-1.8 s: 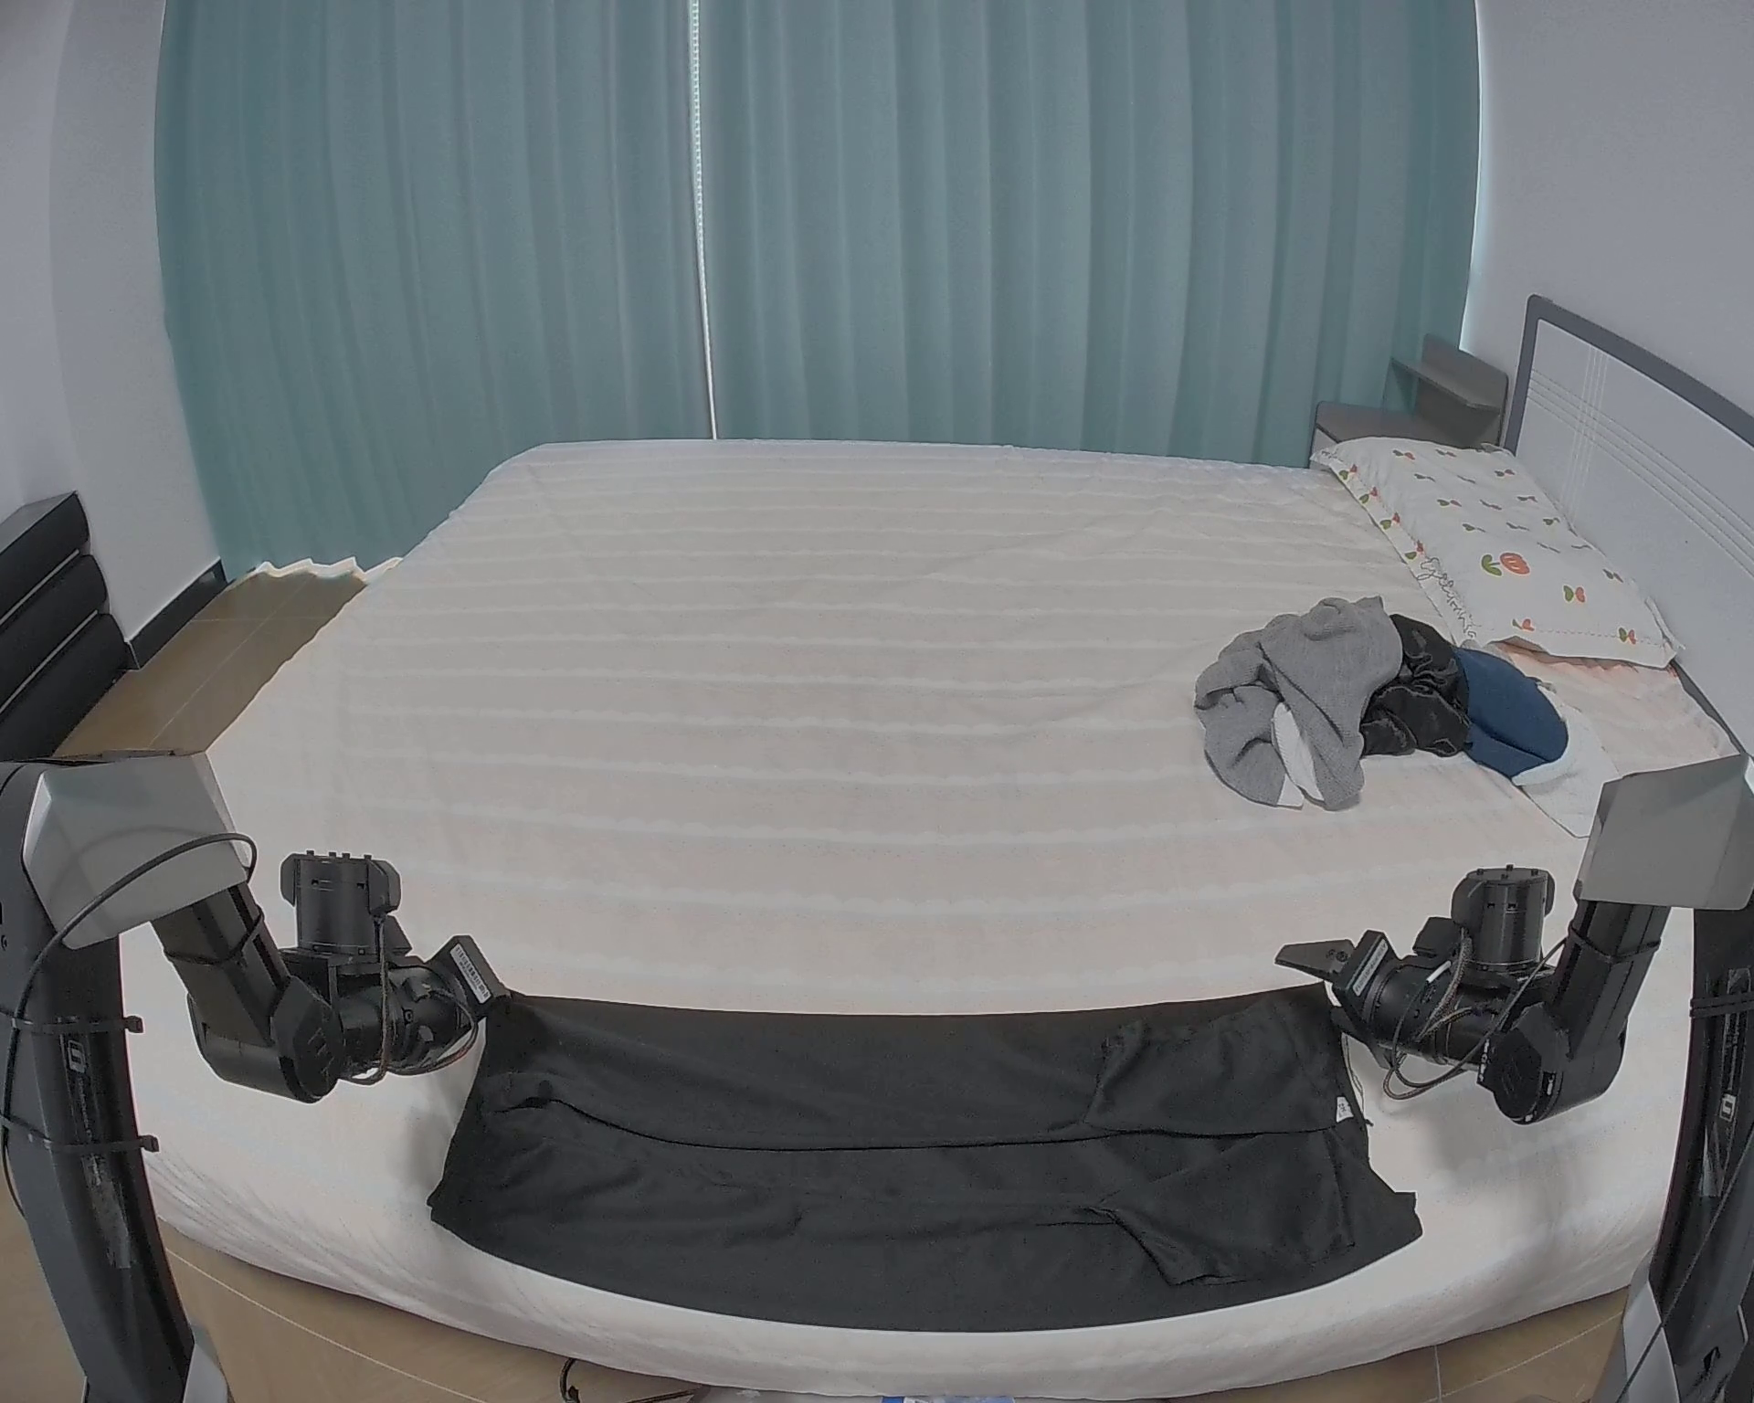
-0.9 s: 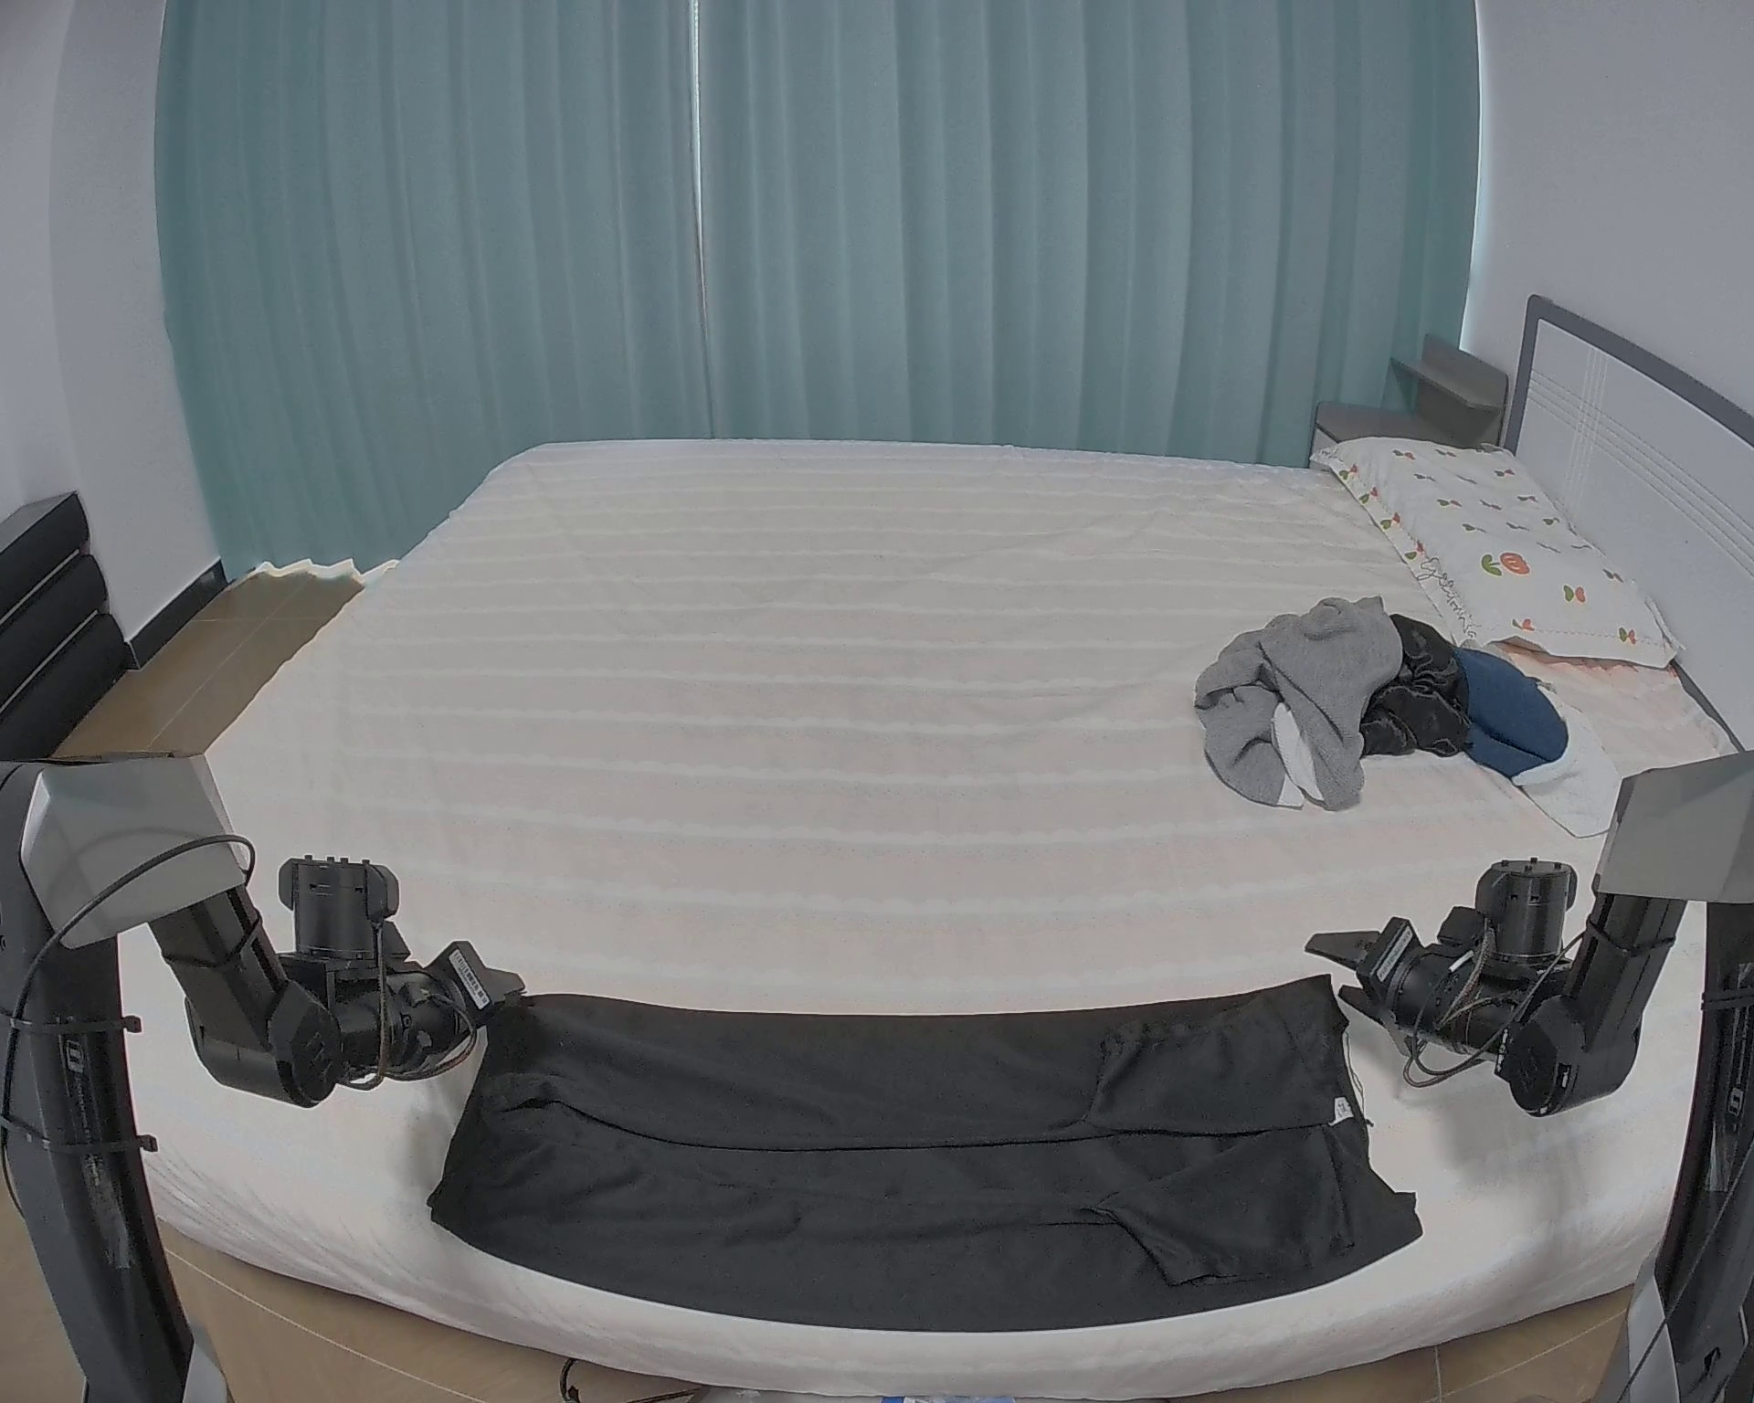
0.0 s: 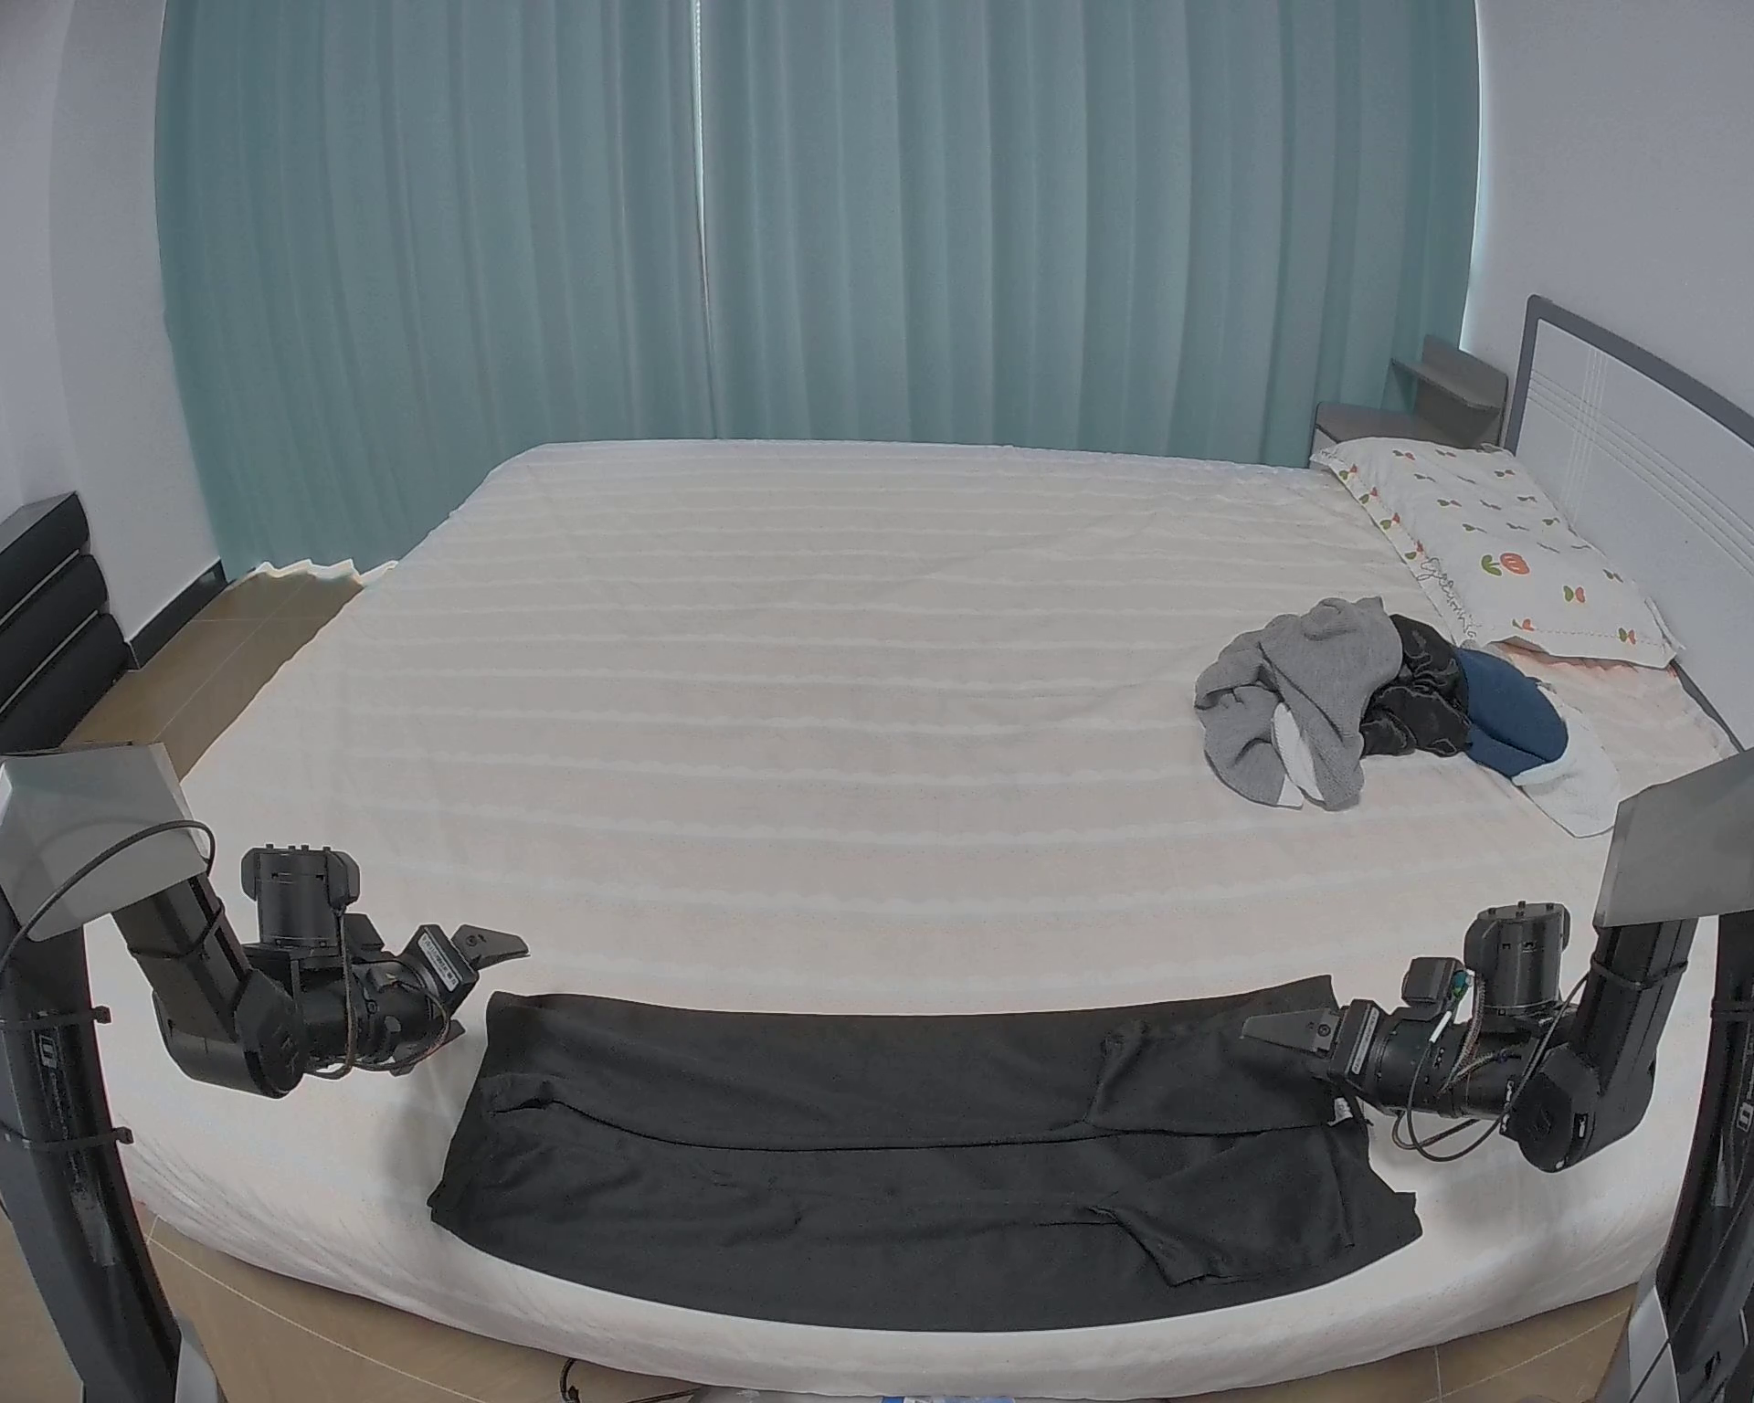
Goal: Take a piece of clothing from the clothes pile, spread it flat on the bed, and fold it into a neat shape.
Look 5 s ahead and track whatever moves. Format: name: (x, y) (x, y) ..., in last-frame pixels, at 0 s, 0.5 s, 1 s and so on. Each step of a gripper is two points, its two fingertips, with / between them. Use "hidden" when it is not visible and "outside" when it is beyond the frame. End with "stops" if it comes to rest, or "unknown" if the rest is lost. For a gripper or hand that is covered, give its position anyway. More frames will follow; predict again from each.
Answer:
robot's left gripper: (460, 1027)/(522, 950) (460, 1026)/(522, 949) (452, 1031)/(515, 952) (481, 1109)/(559, 1038) (497, 1101)/(502, 1098) (472, 1110)/(478, 1107) (462, 1144)/(468, 1142) (429, 1133)/(496, 1110) (442, 1064)/(526, 993) (490, 1009)/(499, 999) (464, 990)/(468, 985)
robot's right gripper: (1254, 1021)/(1309, 1057) (1310, 1072)/(1314, 1073) (1289, 1055)/(1341, 1078) (1303, 1018)/(1360, 1063) (1303, 1018)/(1360, 1062) (1301, 1019)/(1359, 1063) (1298, 1025)/(1357, 1069) (1298, 1027)/(1356, 1070) (1309, 1010)/(1366, 1056) (1316, 1001)/(1372, 1047) (1318, 998)/(1373, 1044)

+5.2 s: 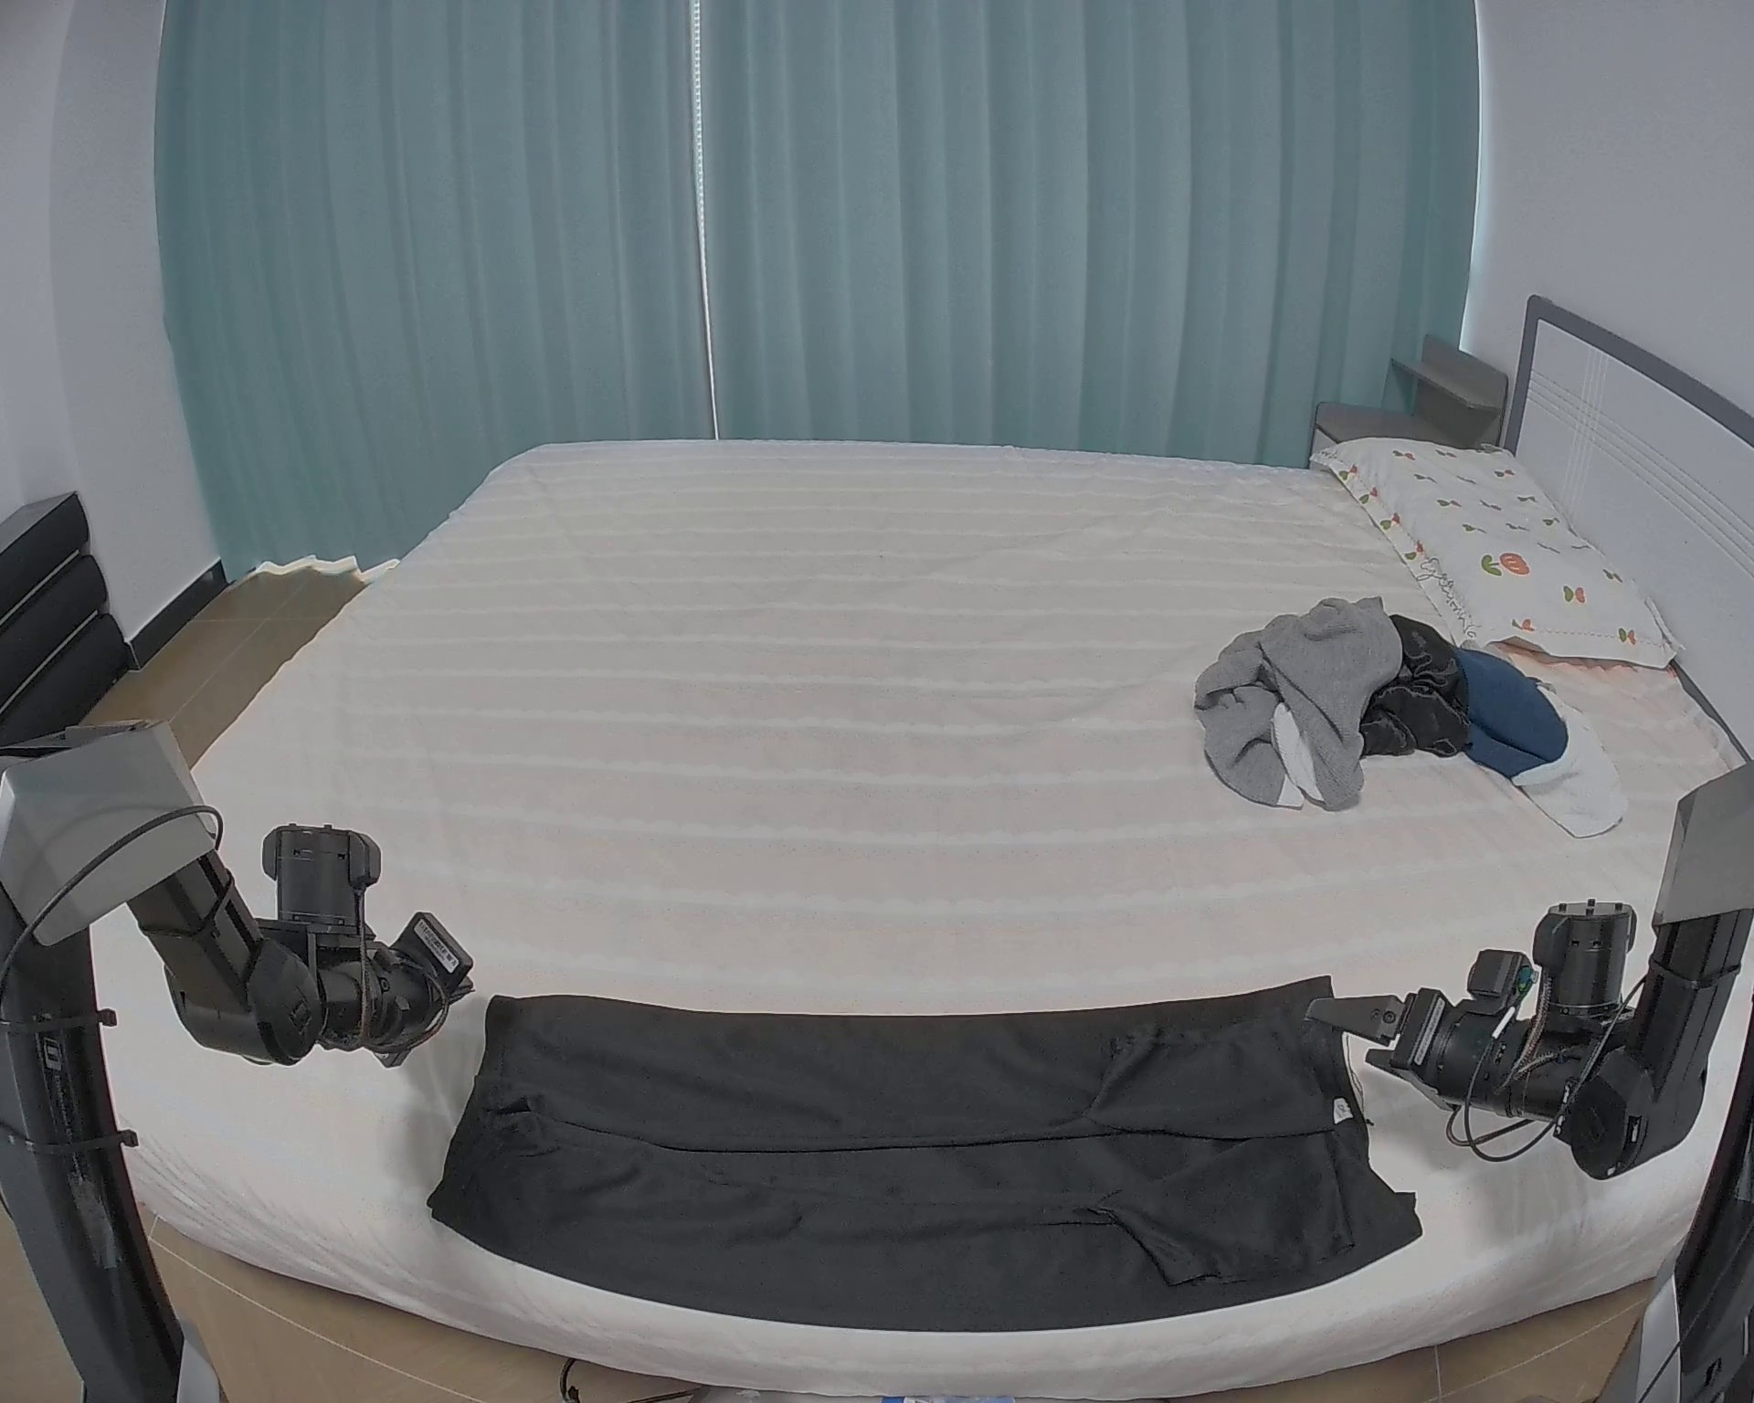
black trousers: (926, 1159) (926, 1155) (926, 1133) (926, 1113) stops
robot's left gripper: (465, 989)/(469, 985) (473, 1013)/(476, 1009) (471, 1025)/(474, 1020) (470, 1028)/(473, 1023) (429, 1125)/(507, 1070) (447, 1152)/(485, 1133) (446, 1183)/(452, 1182) (421, 1185)/(476, 1169) (394, 1132)/(476, 1081) (449, 1051)/(544, 1016) (458, 1072)/(563, 1060)
robot's right gripper: (1318, 997)/(1374, 1043) (1338, 961)/(1375, 1039) (1345, 988)/(1370, 1078) (1336, 1010)/(1363, 1099) (1336, 1010)/(1364, 1099) (1337, 1009)/(1365, 1097) (1338, 1007)/(1366, 1096) (1344, 998)/(1371, 1086) (1355, 983)/(1380, 1072) stops

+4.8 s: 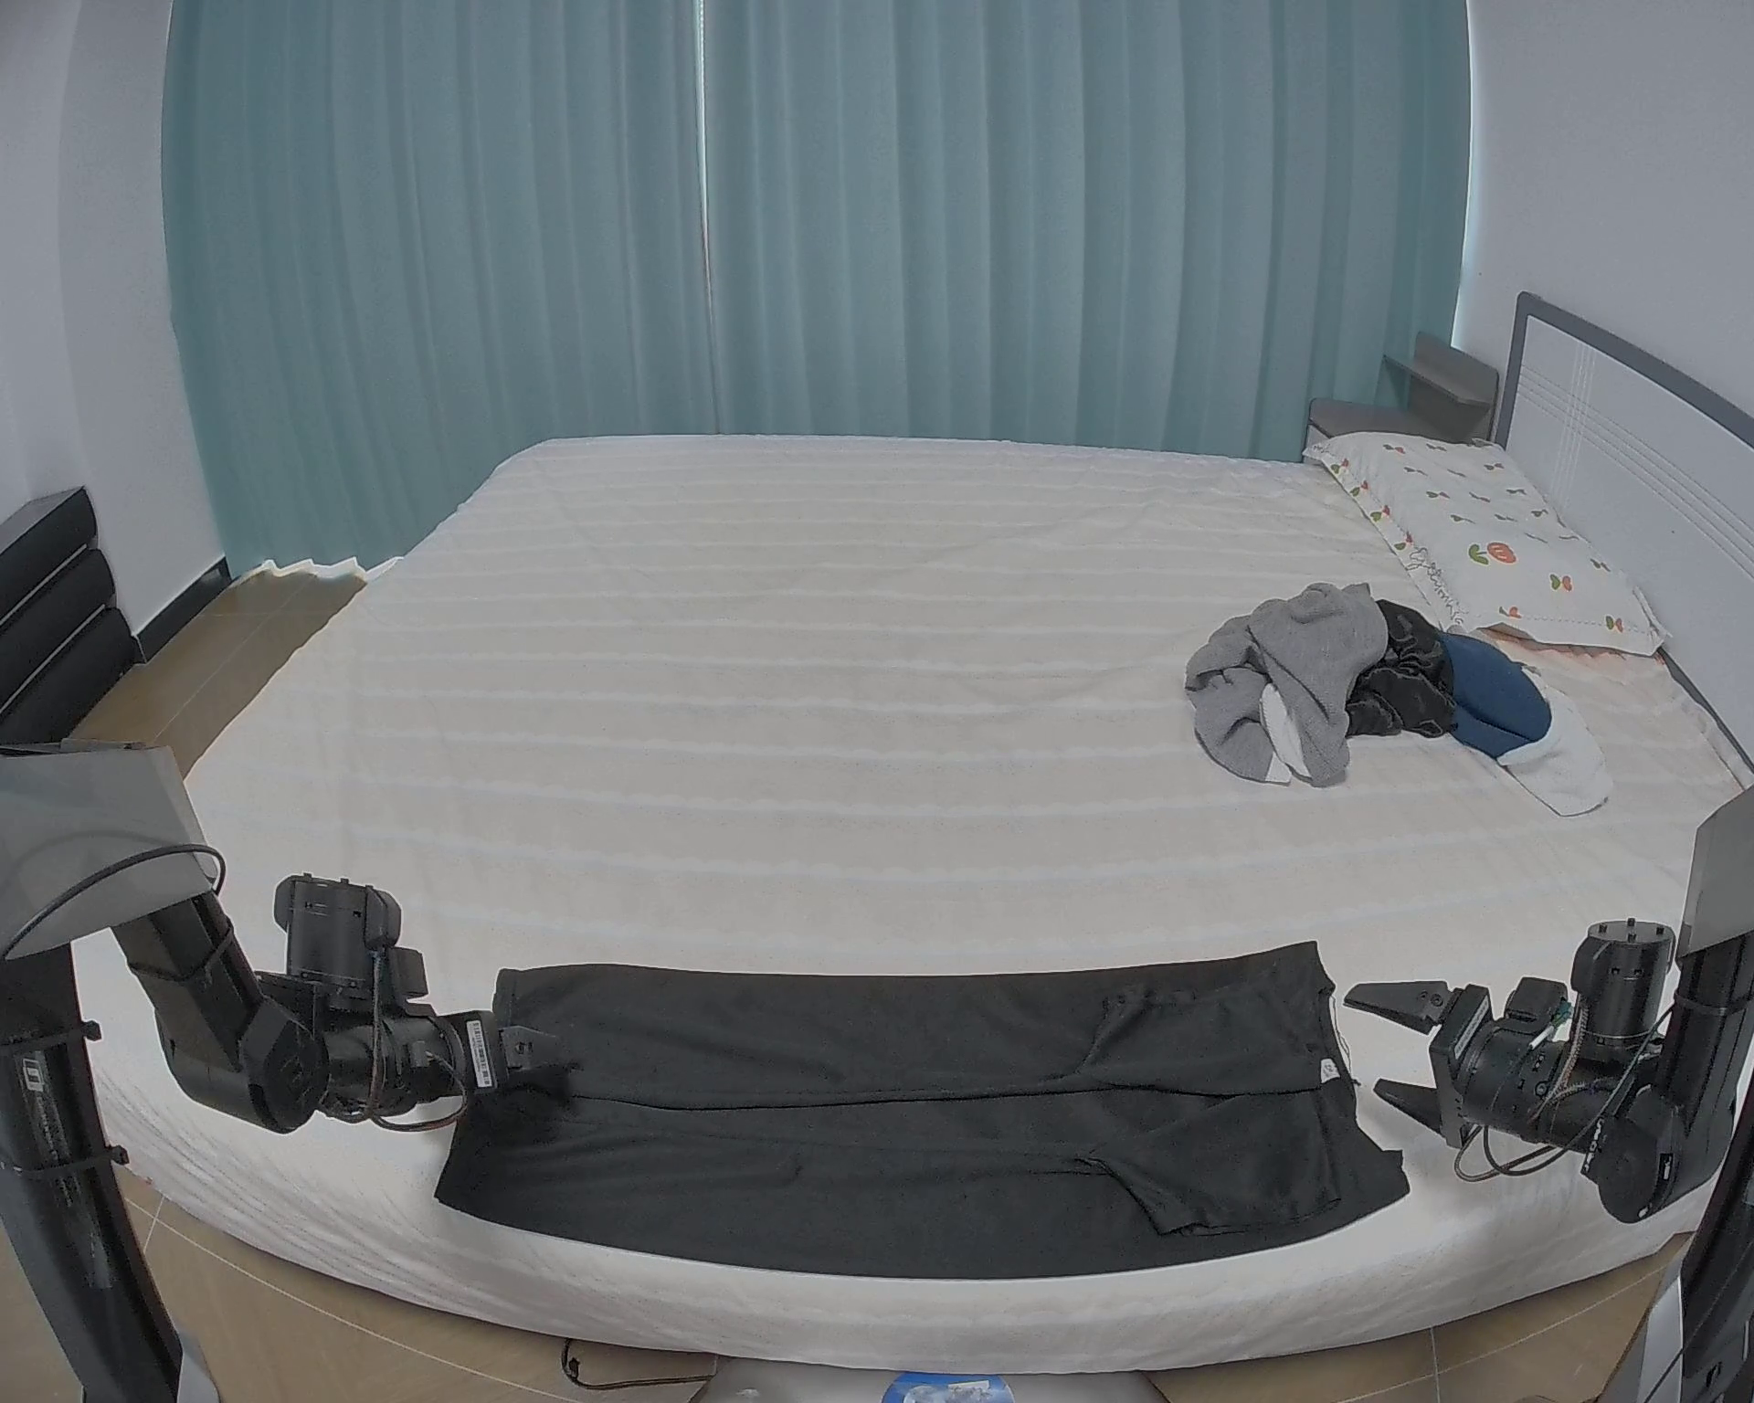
black trousers: (924, 1115) (924, 1115) (924, 1115) (924, 1115) (925, 1114) (926, 1111) (927, 1110) (930, 1110) (934, 1103) (938, 1087) (943, 1071)
robot's left gripper: (452, 1064)/(556, 1052) (440, 1044)/(547, 1033) (475, 1058)/(581, 1049) (486, 1071)/(588, 1065) (534, 1065)/(542, 1065) (522, 1037)/(531, 1036) (521, 1027)/(531, 1027) (527, 1020)/(536, 1019) (539, 1020)/(548, 1018) stops

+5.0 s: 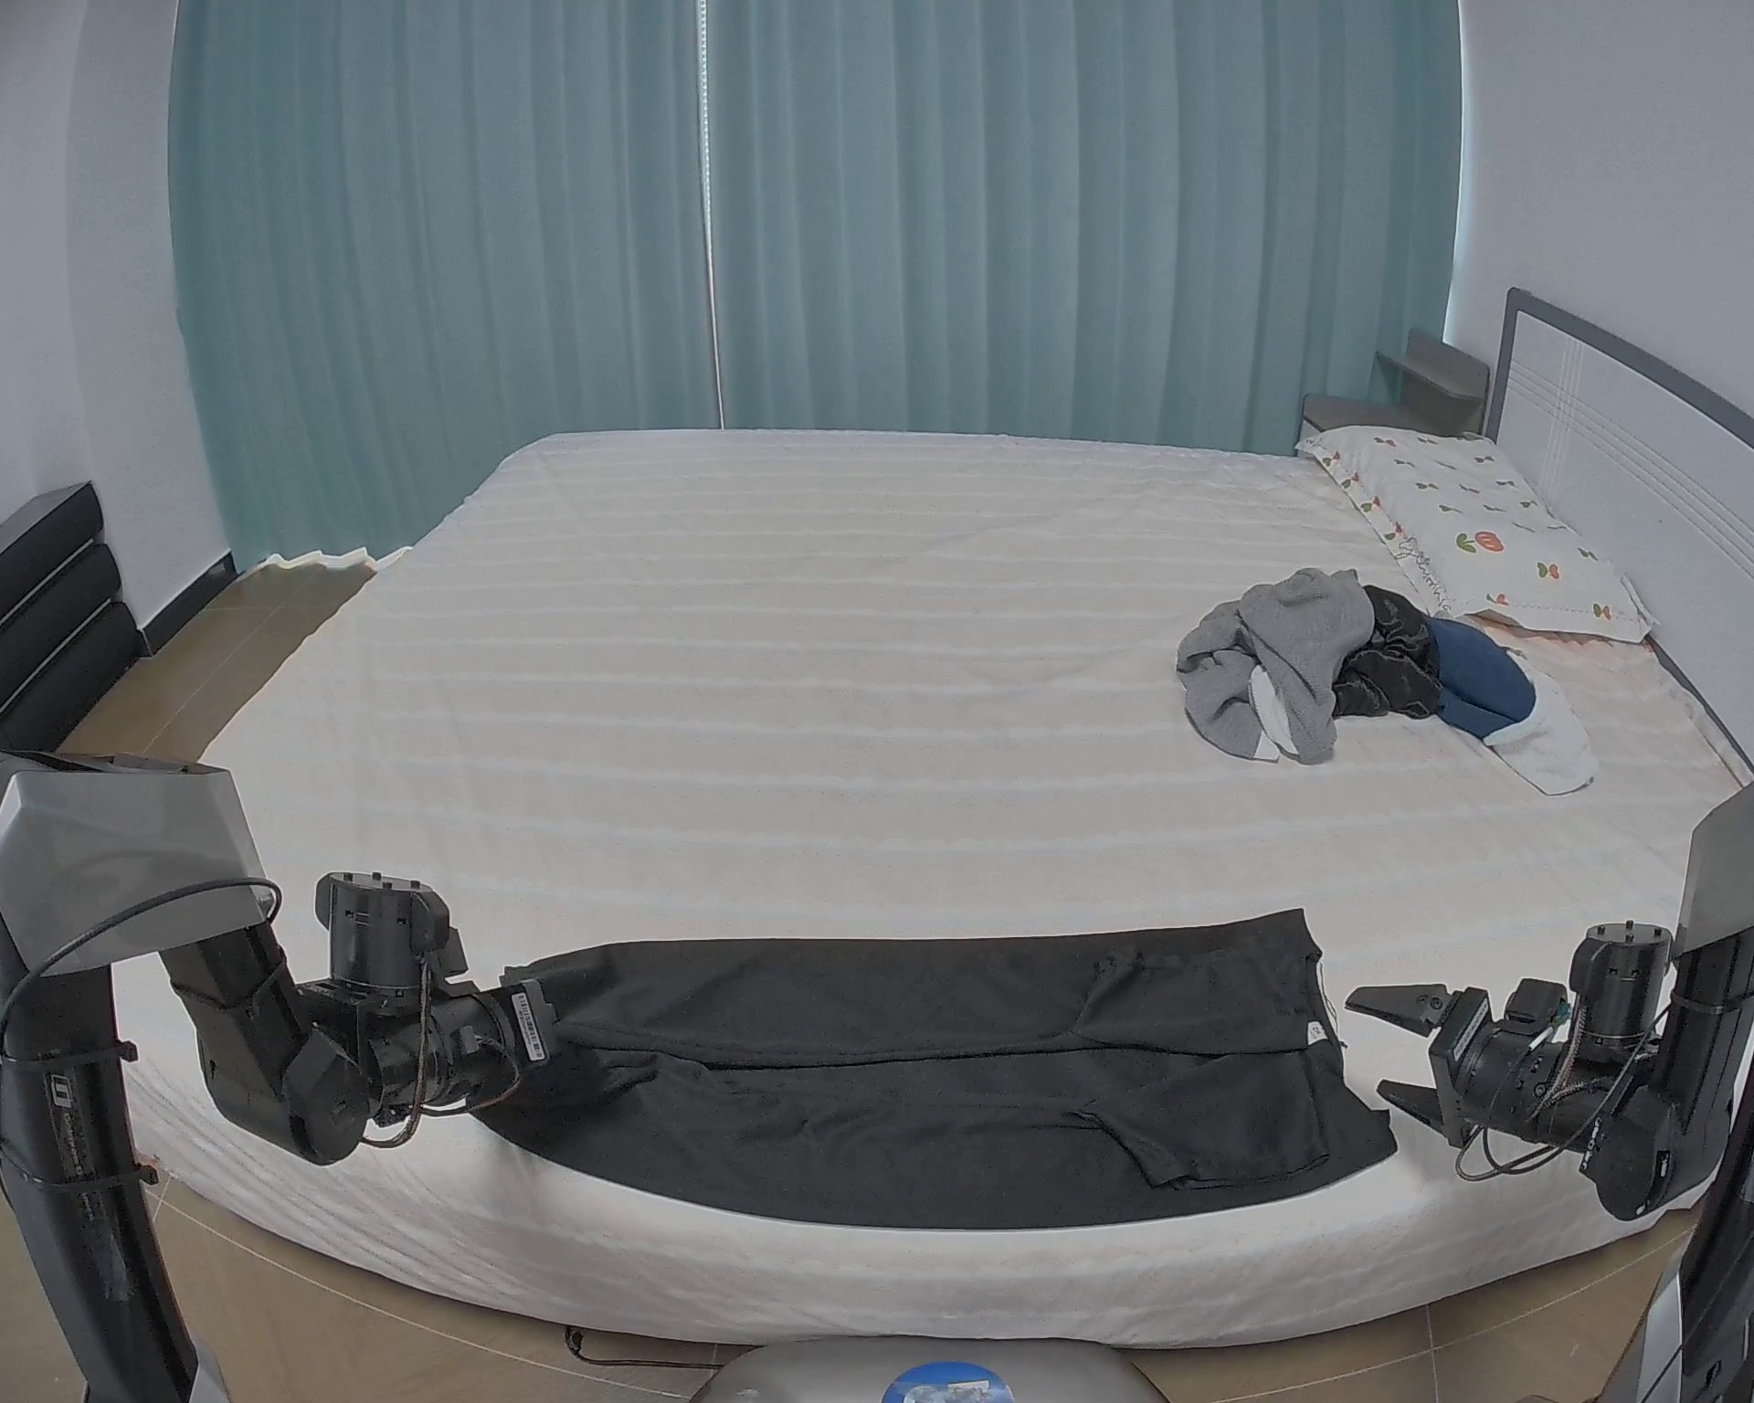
black trousers: (943, 1071) (913, 1075) (883, 1079) (827, 1080) (785, 1093) (778, 1102) (779, 1107) (807, 1107) (895, 1106) (1017, 1102) (1027, 1114)
robot's left gripper: (543, 1014)/(552, 1012) (569, 1012)/(579, 1010) (614, 994)/(625, 991) (747, 932)/(759, 928) (862, 952)/(882, 945) (807, 1014)/(953, 966) (688, 1054)/(818, 980) (604, 1080)/(697, 975) (585, 1085)/(661, 977) (587, 1102)/(665, 997) (588, 1103)/(666, 999)
robot's right gripper: (1359, 988)/(1387, 1073) (1360, 985)/(1388, 1070) (1362, 981)/(1389, 1067) (1362, 979)/(1390, 1066) (1362, 979)/(1390, 1065) (1361, 982)/(1388, 1068) (1305, 1000)/(1346, 1077) (1167, 1075)/(1257, 1117) (1087, 1068)/(1212, 1066) (1107, 1074)/(1238, 1053) (1225, 1130)/(1350, 1100)

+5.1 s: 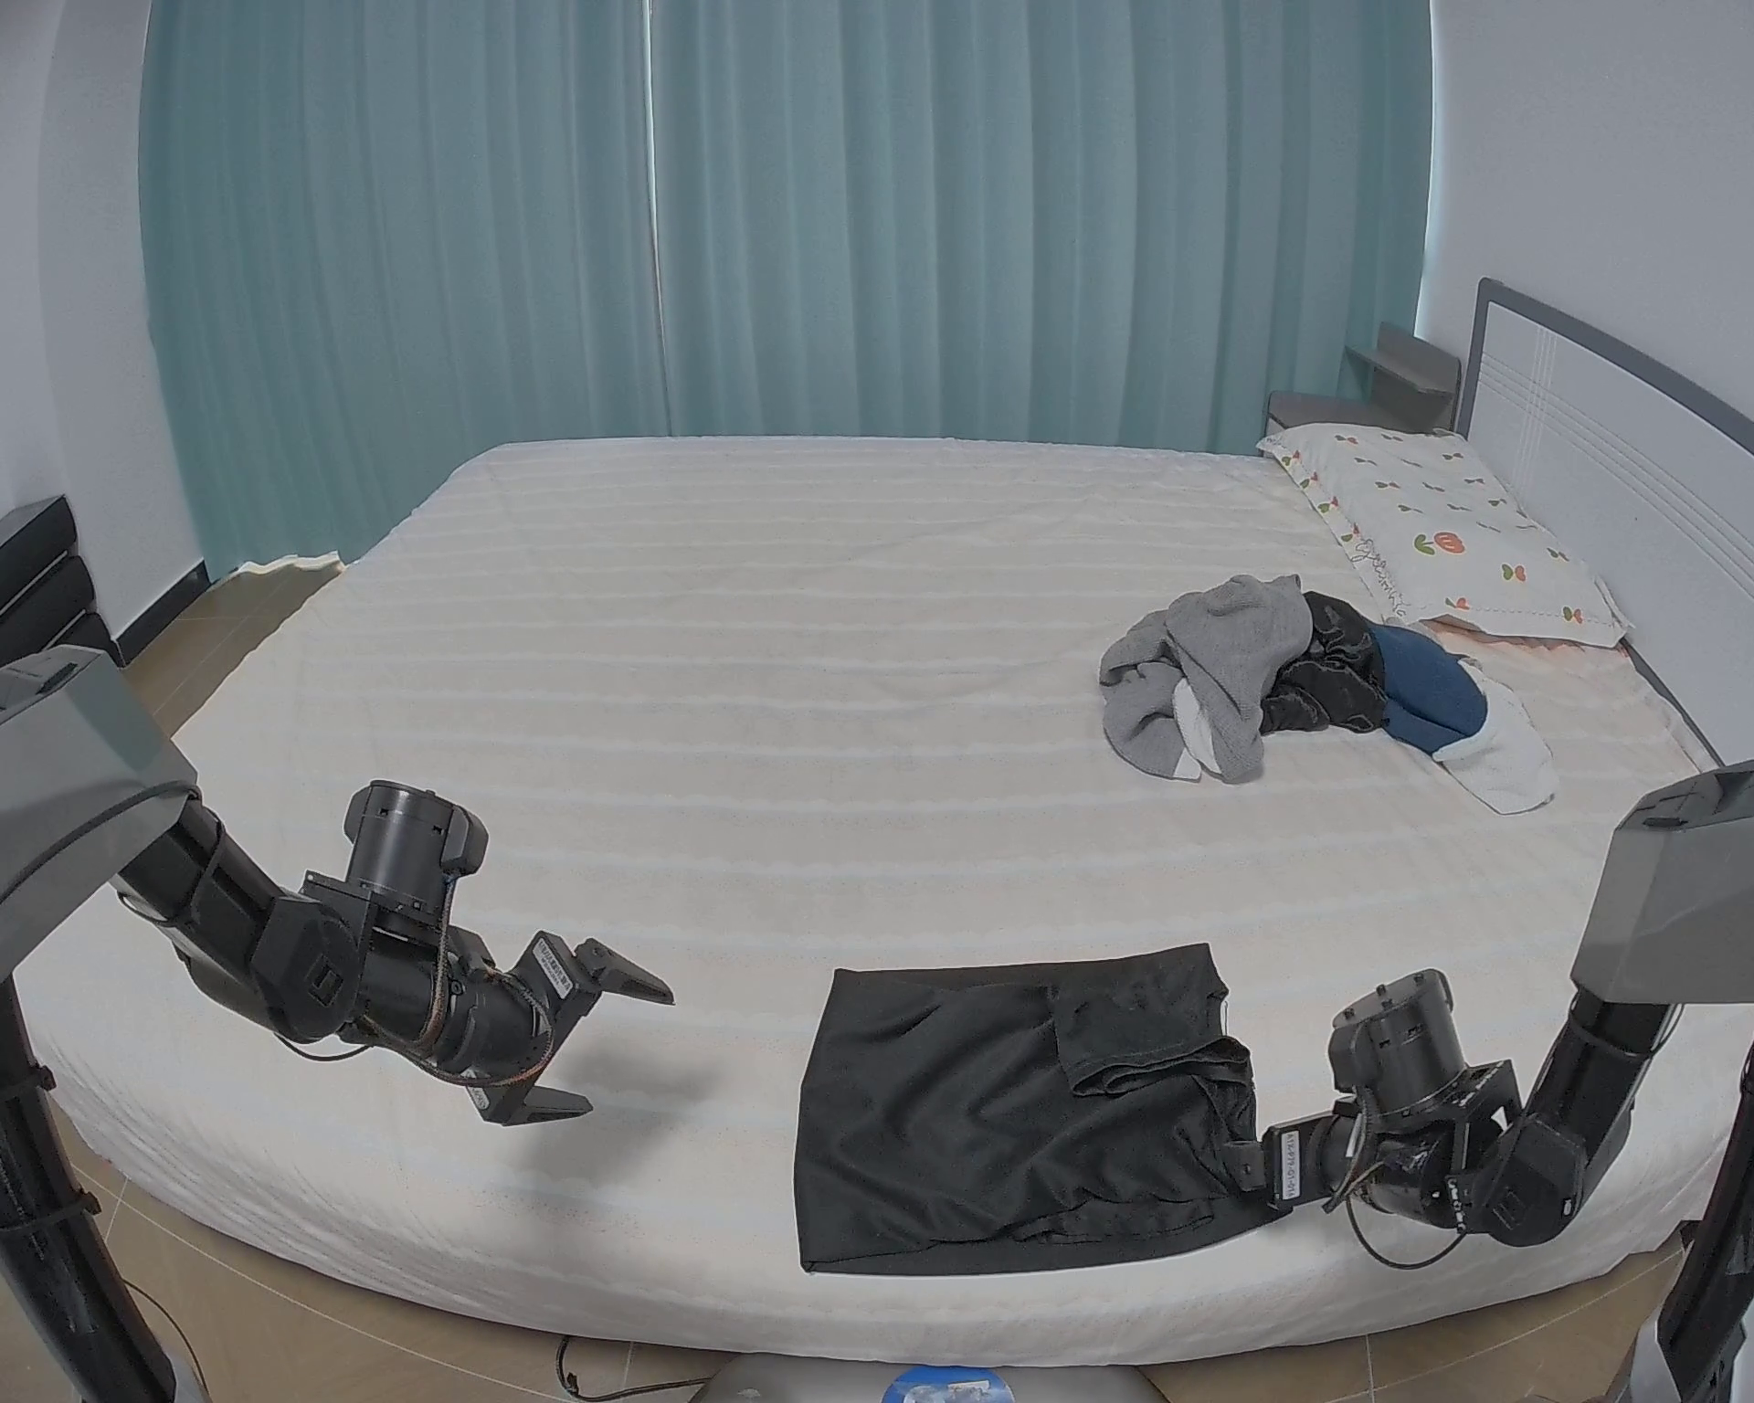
black trousers: (1028, 1115) (1028, 1115) (1028, 1115) (1028, 1115) (1028, 1113) (1029, 1111) (1011, 1110) (943, 1115) (907, 1123) stops
robot's left gripper: (588, 1103)/(666, 999) (587, 1105)/(666, 1000) (587, 1106)/(665, 1001) (587, 1106)/(666, 1002) (587, 1106)/(666, 1002) (588, 1105)/(666, 1000) (597, 1096)/(673, 989) (600, 1077)/(688, 981) (673, 1031)/(770, 952) (732, 985)/(737, 981) (693, 992)/(698, 988)
robot's right gripper: (1242, 1133)/(1366, 1105) (1257, 1061)/(1374, 1044) (1034, 1030)/(1148, 1052) (932, 1058)/(1043, 1092) (1057, 956)/(1159, 991) (1150, 878)/(1239, 928) (1155, 892)/(1238, 946) (1148, 895)/(1230, 949) (1117, 907)/(1201, 959) (1095, 916)/(1178, 966) (1049, 938)/(1130, 980)

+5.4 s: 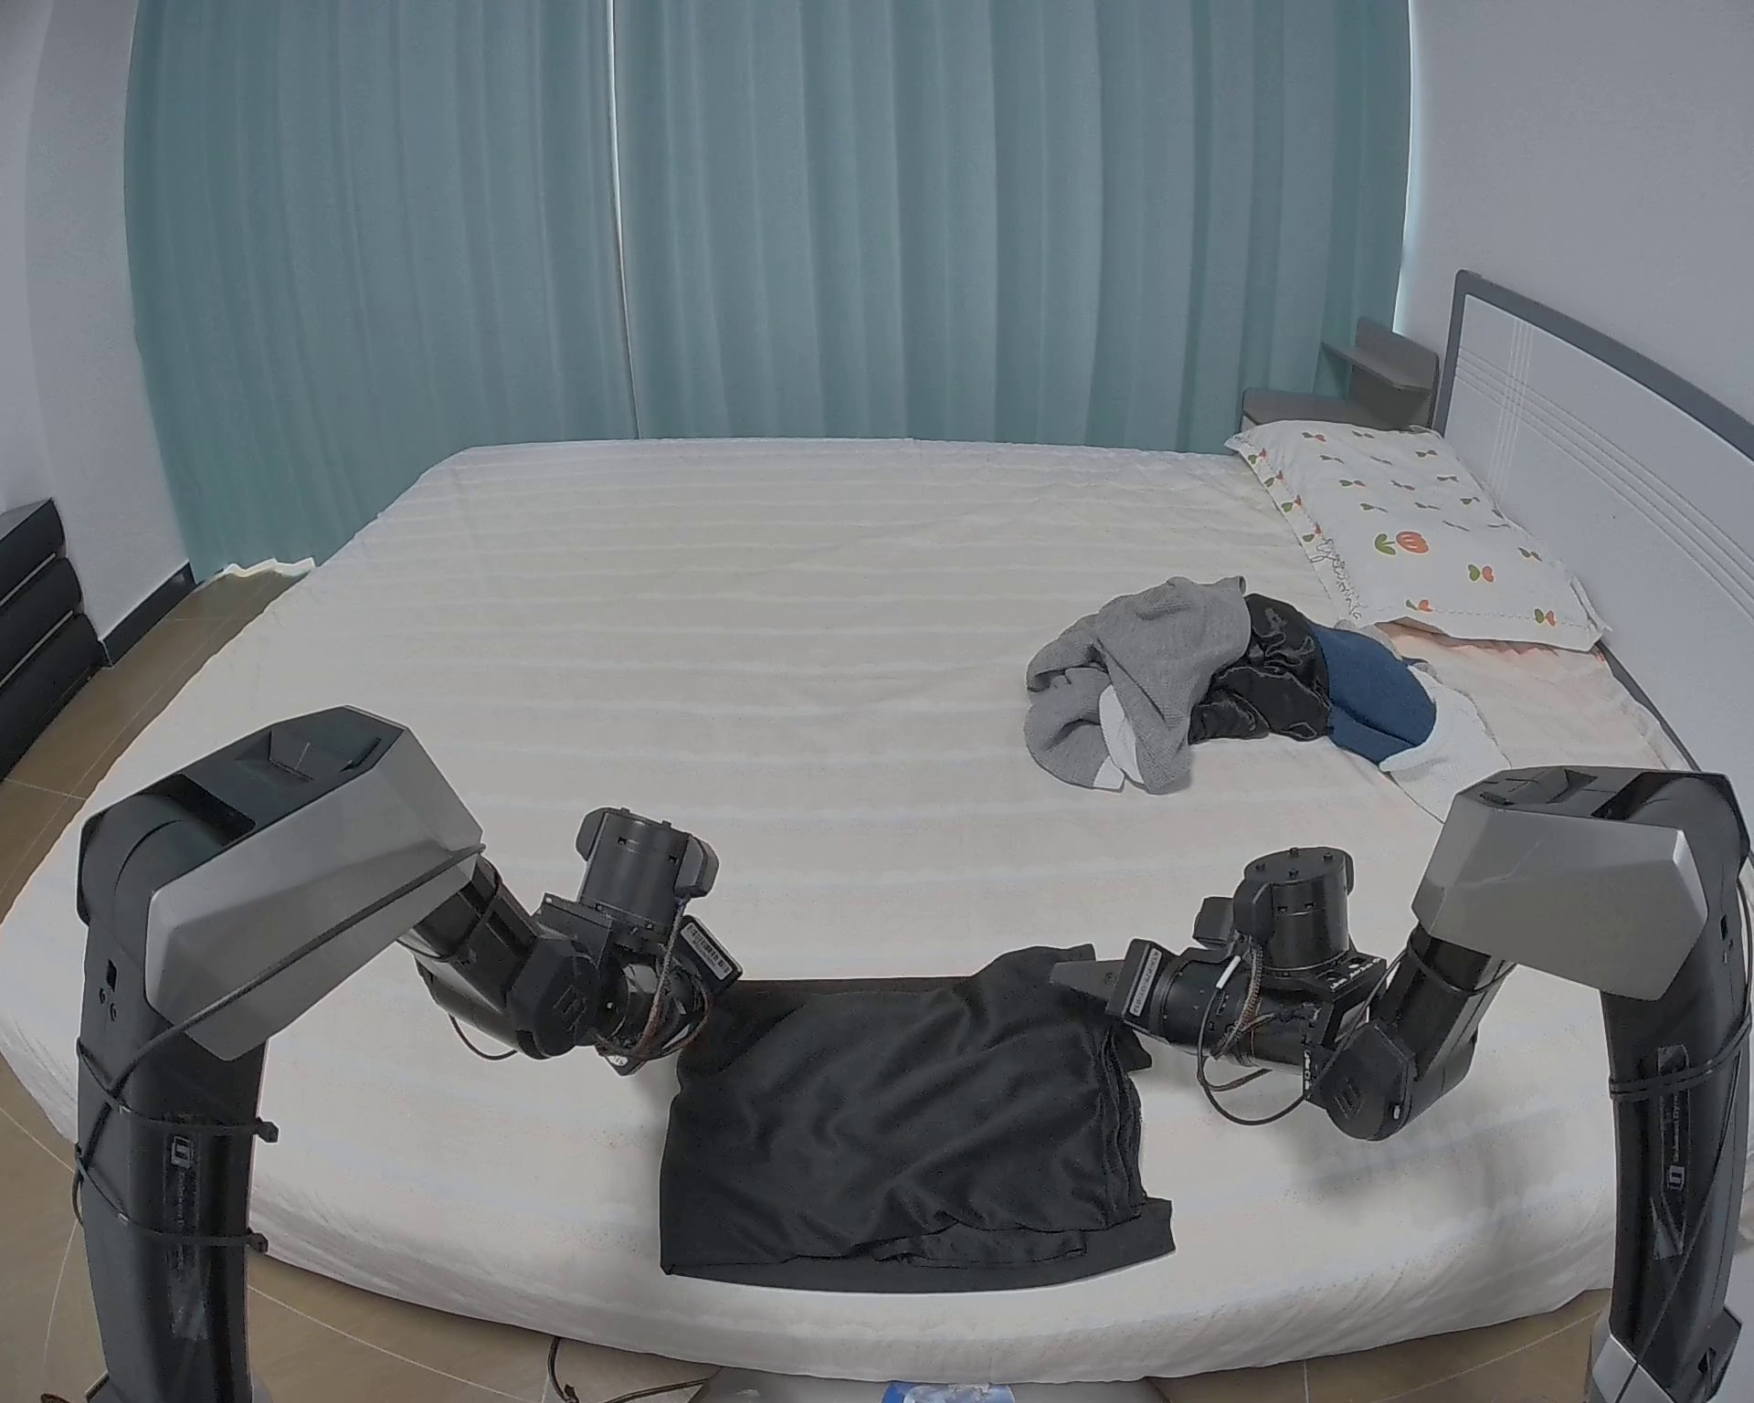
robot's left gripper: (688, 999)/(693, 994) (676, 1001)/(681, 996) (677, 1004)/(685, 997) (638, 1032)/(720, 942) (628, 1012)/(700, 911) (627, 1010)/(699, 909) (627, 1008)/(699, 907) (627, 1008)/(699, 906) (629, 1009)/(701, 908) (631, 1015)/(706, 916) (634, 1032)/(720, 944)
robot's right gripper: (1070, 962)/(1096, 975) (1122, 968)/(1126, 970) (1131, 972)/(1137, 976) (1109, 1002)/(1187, 1046) (1071, 1111)/(1160, 1134) (1114, 1142)/(1133, 1143) (1166, 1155)/(1171, 1155) (1185, 1182)/(1200, 1179) (1118, 1063)/(1208, 1075) (1101, 961)/(1143, 989) (1135, 965)/(1139, 968)

